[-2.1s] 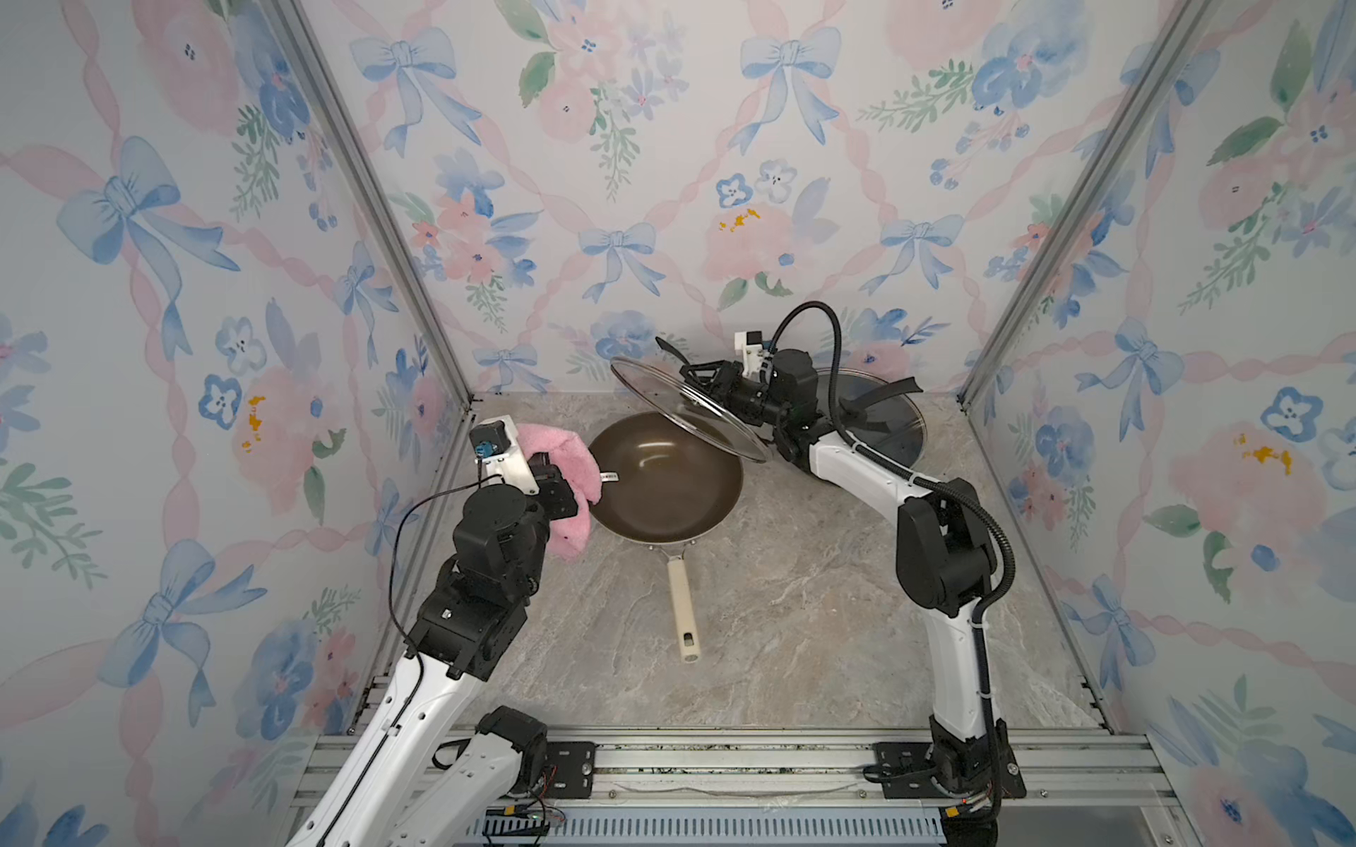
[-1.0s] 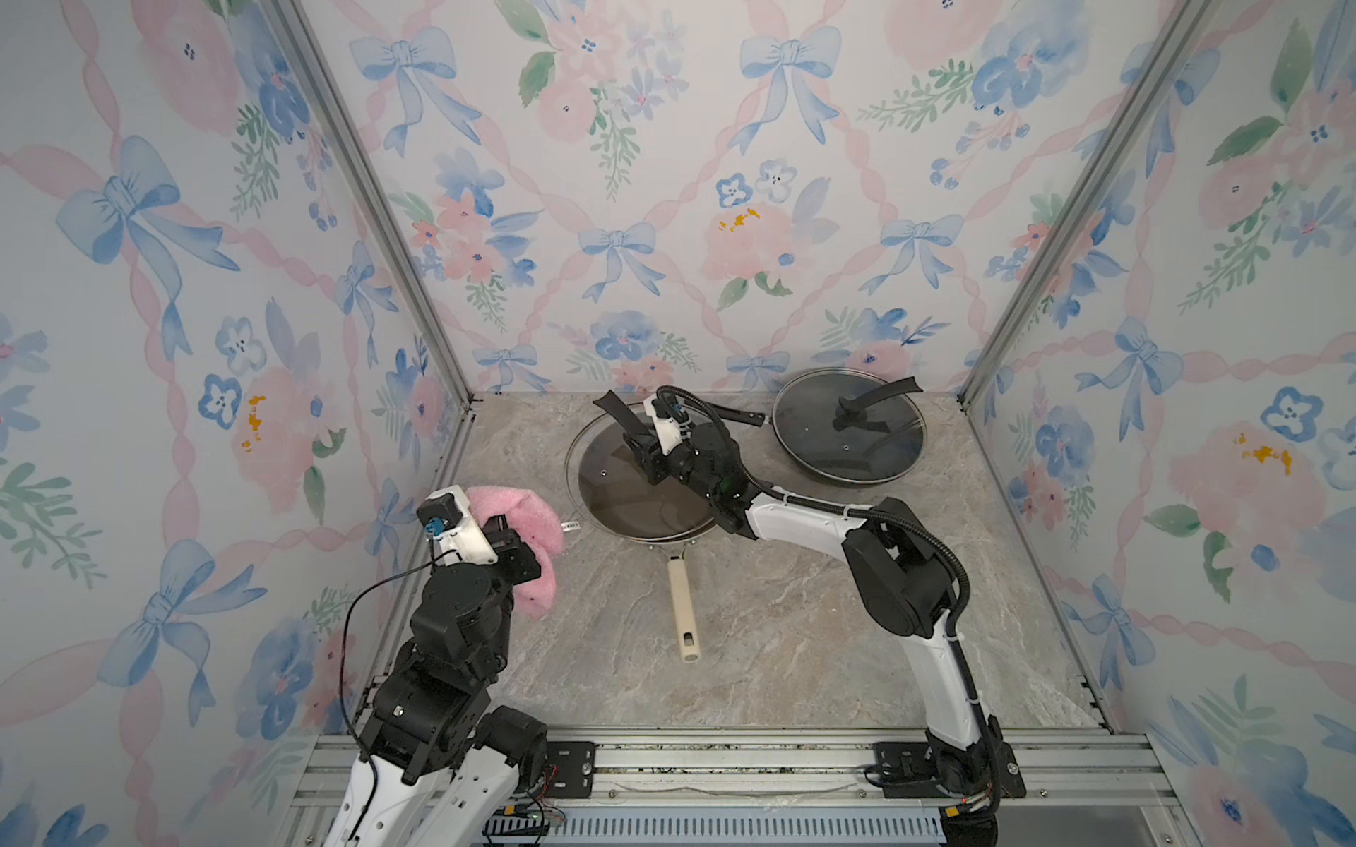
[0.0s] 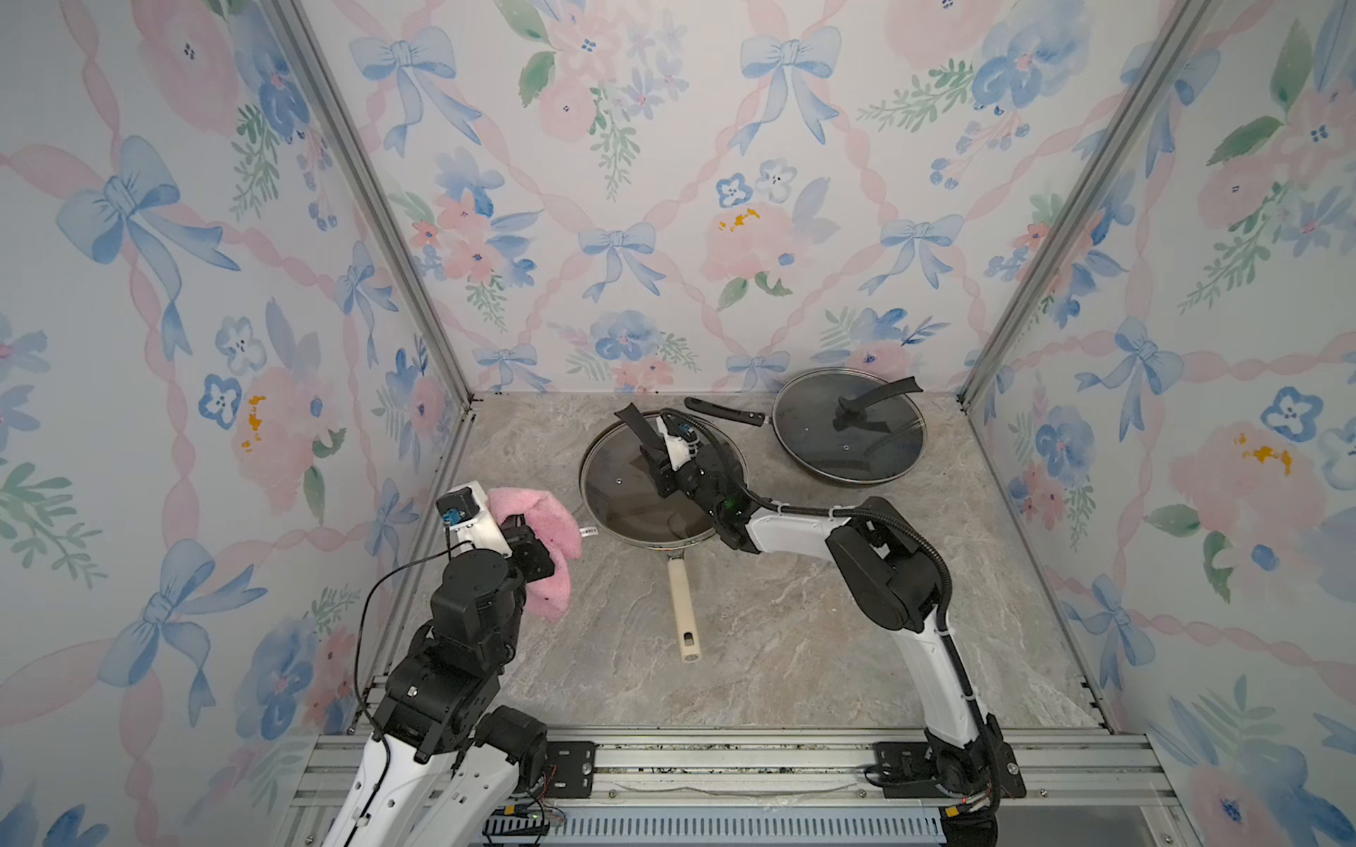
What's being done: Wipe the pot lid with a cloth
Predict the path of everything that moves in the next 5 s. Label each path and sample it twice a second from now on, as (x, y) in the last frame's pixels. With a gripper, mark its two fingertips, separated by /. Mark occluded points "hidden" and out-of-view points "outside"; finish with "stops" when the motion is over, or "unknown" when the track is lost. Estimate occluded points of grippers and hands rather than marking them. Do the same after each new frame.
pink cloth: (532, 546) (540, 544) (545, 551) (546, 545) (550, 541) (563, 518) (560, 512) (552, 512) stops
robot's left gripper: (515, 511)/(520, 509) (526, 508)/(530, 507) (531, 514)/(536, 513) (534, 512)/(538, 511) (536, 503)/(541, 502) (554, 480)/(559, 479) (550, 471)/(554, 470) (534, 475)/(539, 473) stops
robot's right gripper: (643, 445)/(656, 438) (640, 440)/(653, 432) (638, 440)/(651, 432) (637, 442)/(651, 434) (633, 440)/(662, 425) (638, 406)/(682, 385) (669, 472)/(710, 447) (650, 500)/(687, 470) (650, 491)/(689, 461) (665, 428)/(705, 416) (639, 444)/(678, 429)

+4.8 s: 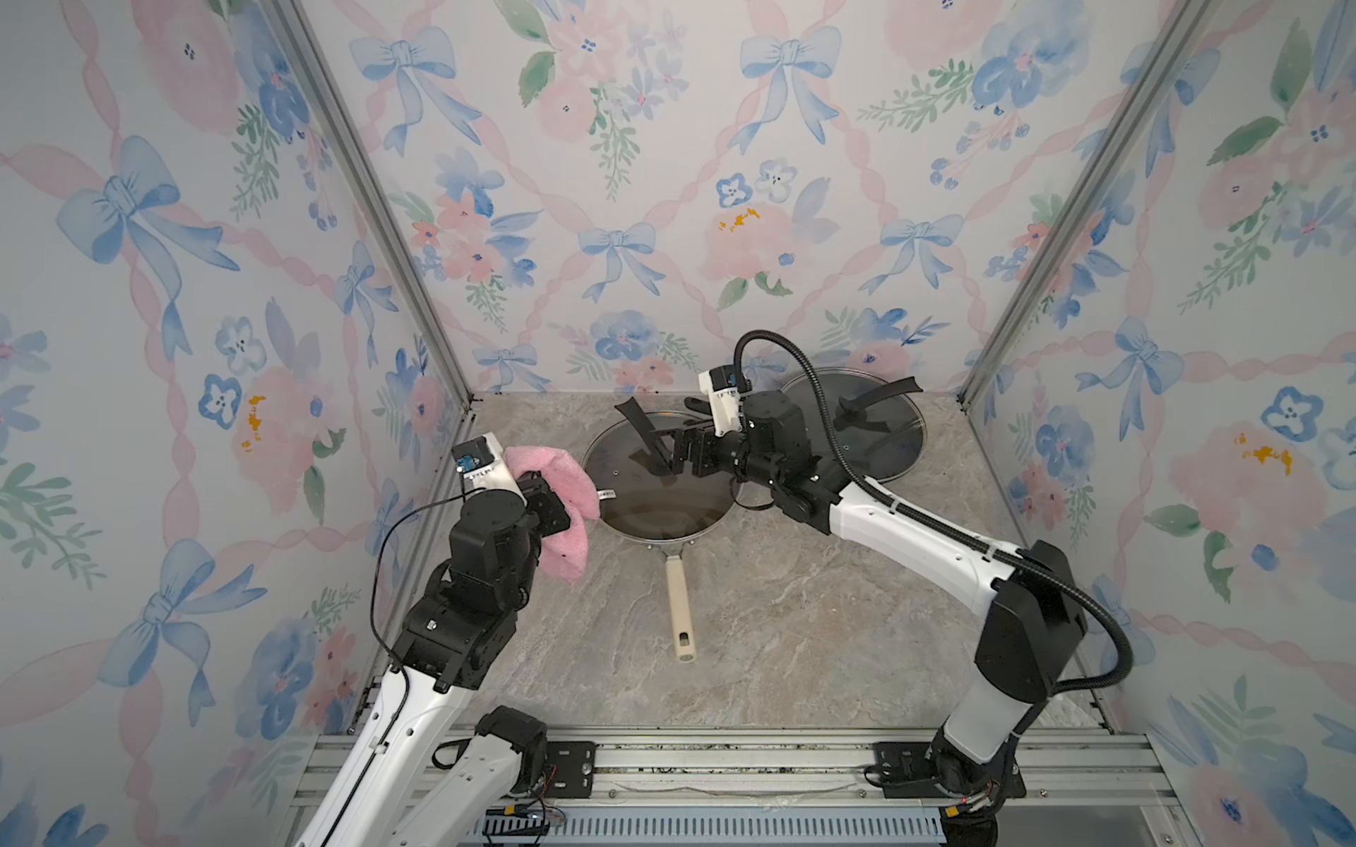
pink cloth: (549, 506) (537, 508) (536, 508) (536, 508) (534, 508) (538, 506) (585, 489) (688, 487) (673, 471) (650, 453) (646, 455)
robot's left gripper: (532, 471)/(537, 469) (513, 473)/(518, 471) (516, 472)/(521, 470) (516, 471)/(521, 469) (514, 472)/(519, 470) (518, 471)/(523, 469) (569, 454)/(574, 452) (681, 452)/(685, 451) (664, 419)/(669, 418) (639, 415)/(644, 415) (632, 417)/(637, 416)
robot's right gripper: (652, 436)/(693, 426) (642, 442)/(675, 427) (646, 457)/(667, 446) (649, 451)/(661, 445) (650, 448)/(662, 441) (643, 453)/(668, 441) (666, 396)/(718, 384) (747, 416)/(799, 429) (829, 381)/(870, 403) (847, 387)/(876, 409) (857, 402)/(868, 410)

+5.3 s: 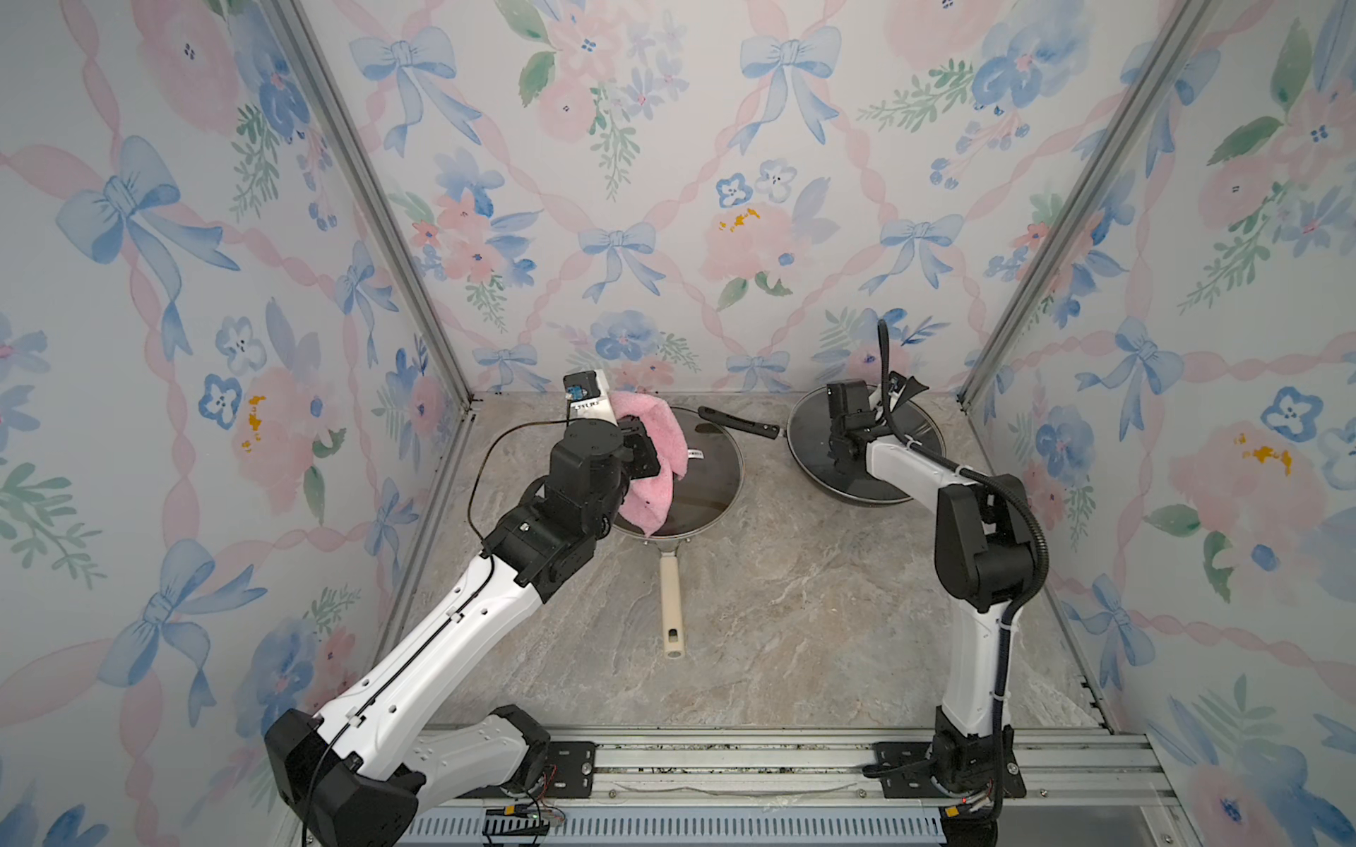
pink cloth: (644, 455) (648, 456) (644, 461) (647, 466) (674, 466) (742, 409) (744, 407) (728, 419) (709, 410) (767, 357) (746, 385)
larger glass lid: (867, 445) (873, 455) (873, 455) (875, 444) (877, 379) (792, 381) (752, 373) (733, 373) (749, 376) (756, 370) (761, 355)
robot's left gripper: (631, 417)/(636, 416) (638, 419)/(643, 419) (633, 425)/(638, 424) (627, 426)/(632, 425) (667, 427)/(671, 426) (737, 374)/(741, 374) (759, 366)/(763, 367) (742, 375)/(746, 375) (682, 363)/(687, 363) (805, 337)/(809, 340) (686, 325)/(691, 327)
robot's right gripper: (869, 418)/(882, 425) (869, 434)/(884, 438) (855, 432)/(885, 437) (871, 430)/(884, 435) (888, 351)/(900, 357) (811, 356)/(813, 363) (763, 347)/(766, 354) (736, 341)/(740, 347) (751, 348)/(747, 360) (744, 342)/(735, 356) (747, 335)/(737, 349)

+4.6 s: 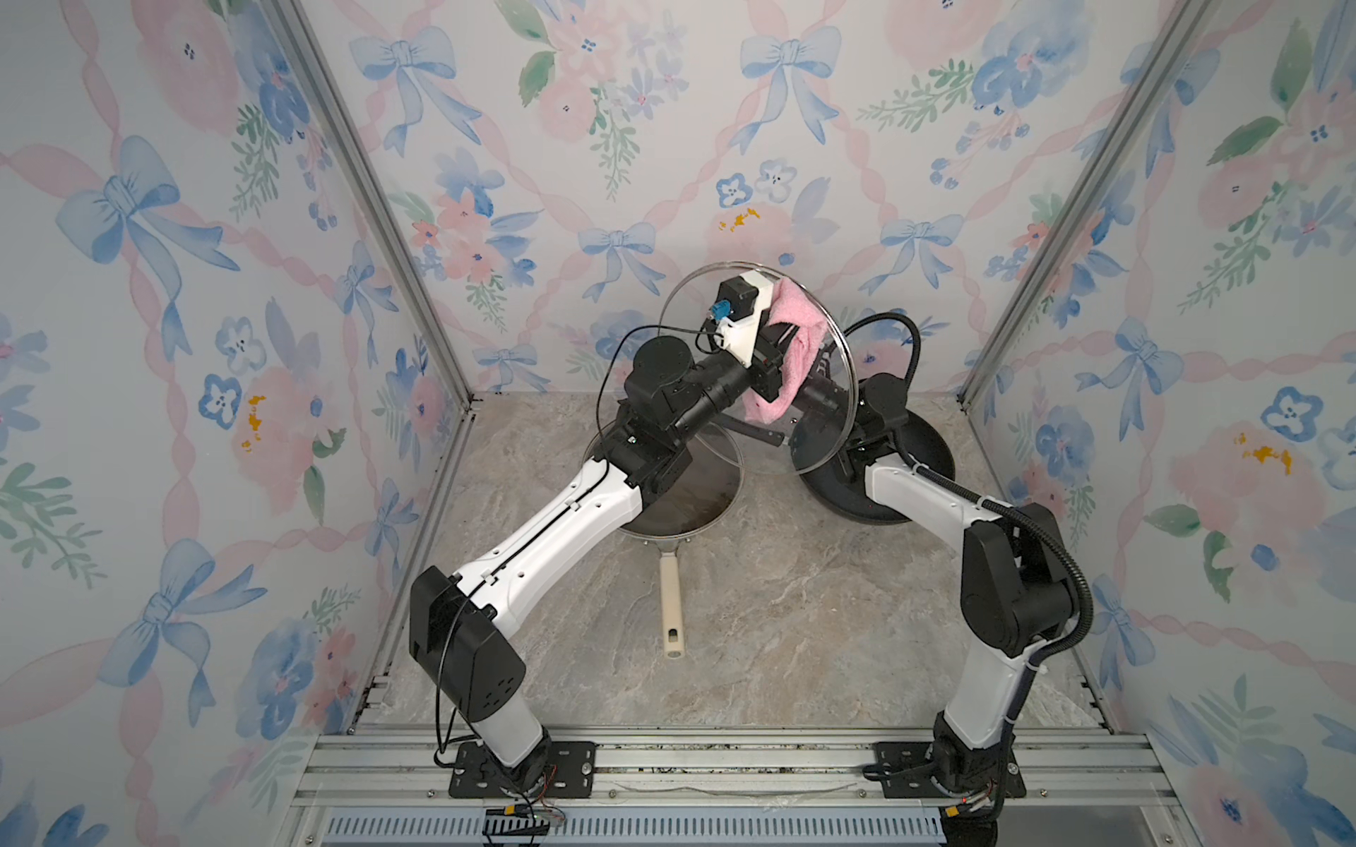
pink cloth: (782, 345) (737, 396) (801, 351) (718, 413) (814, 386) (762, 411) (762, 396) (728, 366) (729, 381) (798, 392) (760, 425)
larger glass lid: (756, 368) (762, 352) (752, 357) (759, 345) (763, 337) stops
robot's left gripper: (798, 309)/(803, 312) (713, 351)/(717, 353) (820, 294)/(825, 297) (710, 396)/(714, 397) (818, 346)/(823, 348) (710, 383)/(714, 384) (815, 359)/(819, 361) (698, 339)/(702, 340) (766, 339)/(770, 340) (824, 369)/(828, 371) (742, 392)/(745, 394)
robot's right gripper: (744, 342)/(735, 356) (752, 327)/(742, 341) (741, 330)/(731, 343) (752, 318)/(741, 332) (756, 307)/(743, 321) (759, 307)/(746, 320) stops

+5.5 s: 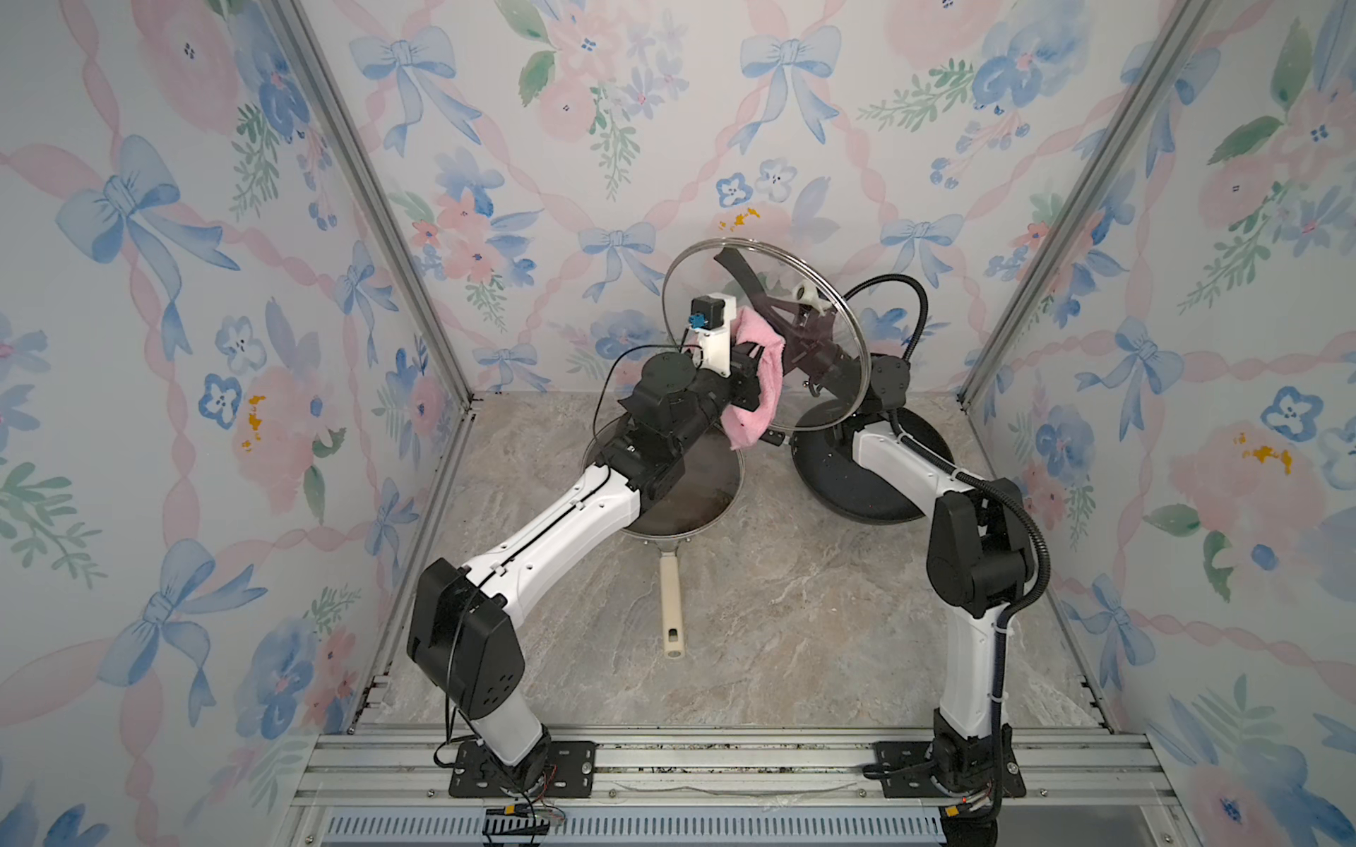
pink cloth: (746, 375) (699, 373) (695, 367) (675, 368) (777, 359) (736, 387) (806, 390) (754, 411) (805, 413) (747, 407) (825, 345)
robot's left gripper: (760, 336)/(765, 338) (753, 311)/(757, 312) (757, 308)/(762, 310) (702, 293)/(707, 294) (765, 322)/(770, 323) (771, 342)/(775, 344) (804, 349)/(808, 350) (760, 387)/(764, 388) (861, 380)/(865, 383) (753, 377)/(757, 379) (843, 304)/(848, 307)
robot's right gripper: (758, 299)/(745, 311) (755, 307)/(742, 319) (752, 308)/(739, 321) (753, 301)/(740, 315) (759, 290)/(745, 302) (760, 292)/(747, 304) (764, 293)/(751, 305) (763, 289)/(750, 300) (763, 282)/(749, 293) stops

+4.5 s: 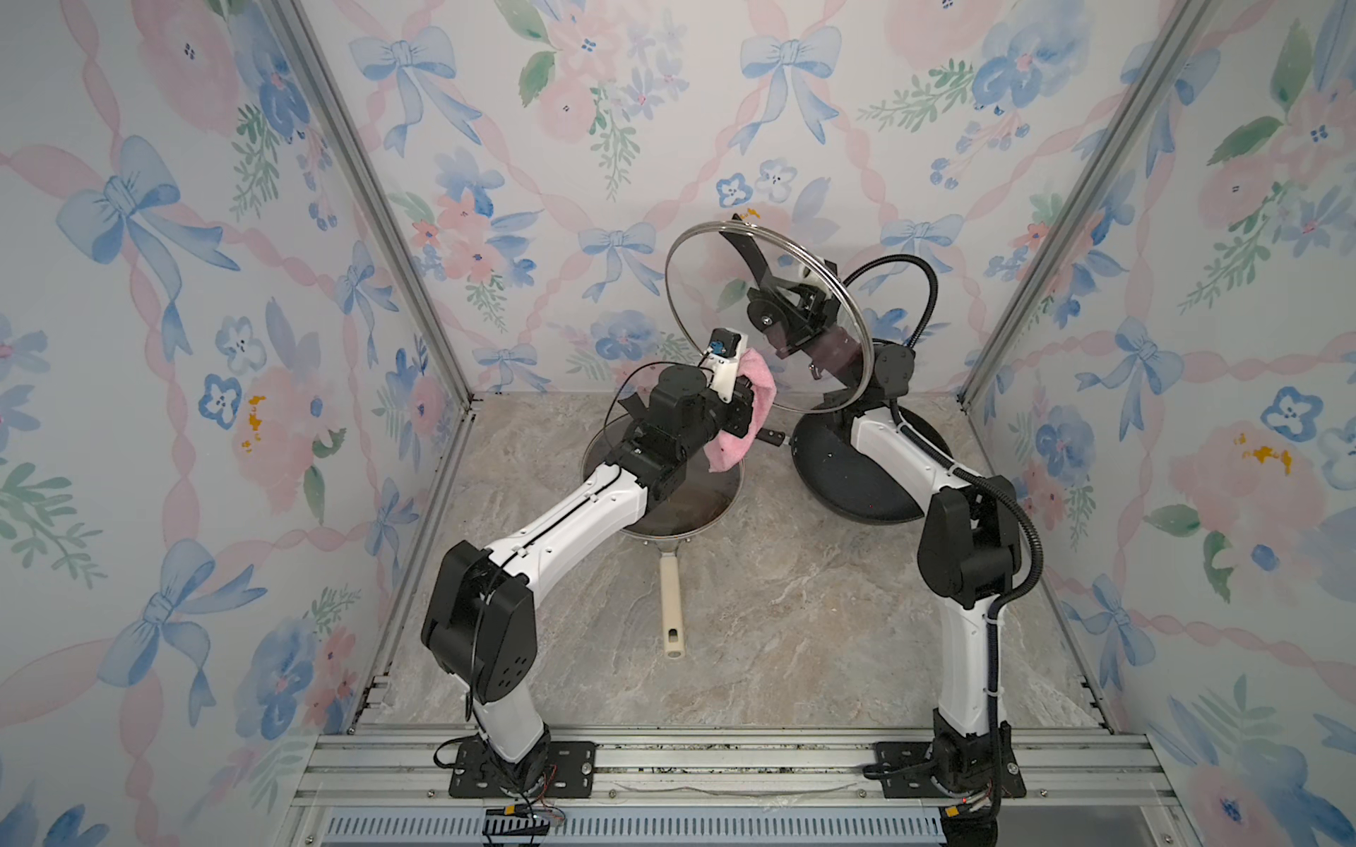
pink cloth: (739, 407) (831, 341) (686, 366) (661, 335) (695, 355) (794, 350) (771, 419) (744, 390) (814, 358) (687, 353) (637, 393)
larger glass lid: (769, 318) (767, 311) (754, 316) (748, 319) (746, 326) (749, 324) (754, 322) (763, 316) (754, 324) (753, 334) (766, 348)
robot's left gripper: (752, 374)/(756, 376) (835, 302)/(840, 305) (704, 332)/(709, 333) (733, 237)/(738, 239) (716, 317)/(721, 318) (805, 325)/(809, 328) (784, 387)/(788, 388) (744, 356)/(748, 356) (820, 319)/(825, 321) (677, 326)/(682, 327) (598, 345)/(603, 344)
robot's right gripper: (763, 279)/(749, 290) (761, 272)/(746, 284) (748, 276)/(734, 288) (748, 270)/(733, 282) (740, 289)/(727, 301) (743, 286)/(730, 298) (752, 283)/(739, 294) (757, 277)/(743, 288) (749, 286)/(736, 297) (743, 297)/(731, 309) (768, 303)/(767, 313)

